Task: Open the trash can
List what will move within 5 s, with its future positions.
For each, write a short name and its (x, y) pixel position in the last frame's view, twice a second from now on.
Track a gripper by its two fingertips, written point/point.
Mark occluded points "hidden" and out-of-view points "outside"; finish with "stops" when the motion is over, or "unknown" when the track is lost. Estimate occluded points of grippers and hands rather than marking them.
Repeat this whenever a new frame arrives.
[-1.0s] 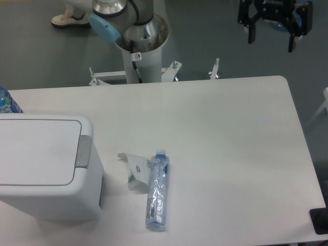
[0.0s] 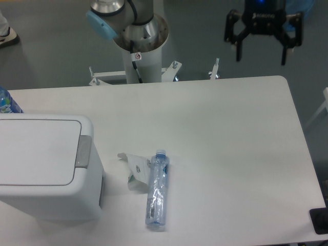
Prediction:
gripper: (284, 60)/(242, 58) (264, 90)/(221, 91) (236, 108)/(194, 110) (195, 130)/(154, 131) (164, 147)/(122, 150) (147, 149)/(106, 152) (140, 151)/(100, 154) (137, 152)/(96, 154) (131, 152)/(91, 153) stops

